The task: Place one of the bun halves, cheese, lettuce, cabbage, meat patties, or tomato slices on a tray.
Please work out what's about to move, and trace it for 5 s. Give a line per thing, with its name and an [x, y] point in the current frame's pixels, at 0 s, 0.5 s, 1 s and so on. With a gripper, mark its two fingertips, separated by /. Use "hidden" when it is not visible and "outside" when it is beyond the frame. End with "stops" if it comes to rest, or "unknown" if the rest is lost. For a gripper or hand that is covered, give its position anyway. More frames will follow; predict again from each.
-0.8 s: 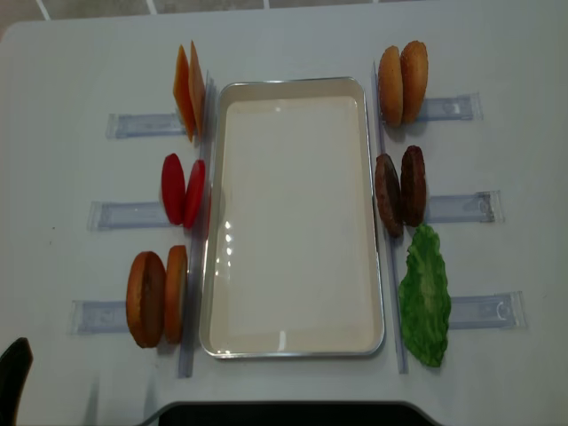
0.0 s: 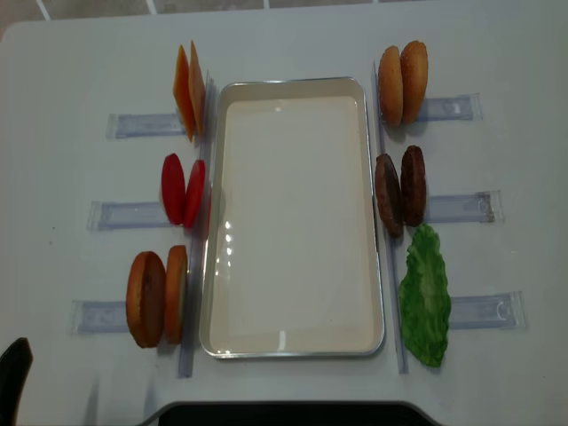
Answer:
bun half with pale cut face: [176, 294] [176, 294] [176, 294] [176, 294] [176, 294] [176, 294] [175, 291] [185, 280] [233, 244] [282, 208] [297, 201]
robot's left gripper: outside/[31, 324] outside/[34, 311] [24, 248]/[81, 231] [67, 245]/[119, 224] [139, 249]/[192, 230] [147, 258]/[198, 240] [152, 295]/[196, 283] [176, 258]/[189, 254] [275, 178]/[286, 172] [305, 188]/[314, 183] [307, 196]/[316, 192]

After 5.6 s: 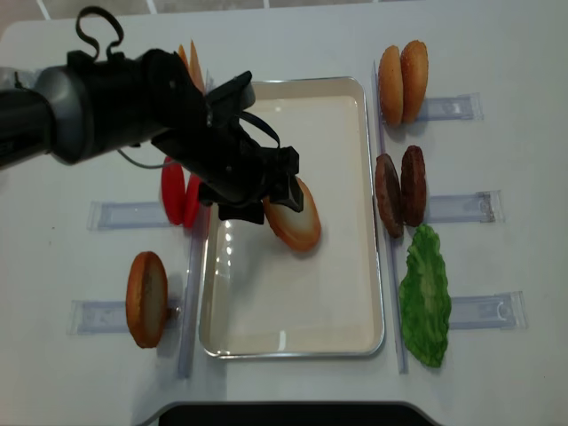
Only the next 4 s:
bun half with pale cut face: [292, 213] [283, 225] stops
robot's left gripper: [276, 214]/[319, 197] [189, 163]/[243, 153] [66, 135]/[113, 131] outside/[34, 255] [0, 340]/[51, 336] outside/[48, 331] outside/[42, 332] outside/[29, 327] outside/[27, 326]

